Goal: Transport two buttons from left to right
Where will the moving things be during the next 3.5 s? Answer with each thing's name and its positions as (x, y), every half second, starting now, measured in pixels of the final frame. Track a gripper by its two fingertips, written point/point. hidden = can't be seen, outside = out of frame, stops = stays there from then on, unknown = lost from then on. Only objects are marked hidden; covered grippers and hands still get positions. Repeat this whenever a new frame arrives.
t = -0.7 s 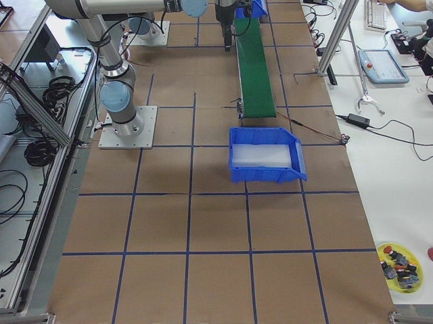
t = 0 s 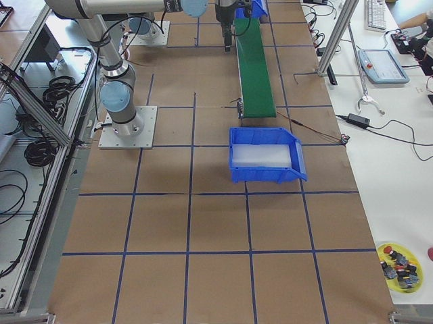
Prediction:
robot's left gripper: outside outside outside outside outside outside outside (229, 0)/(230, 7)

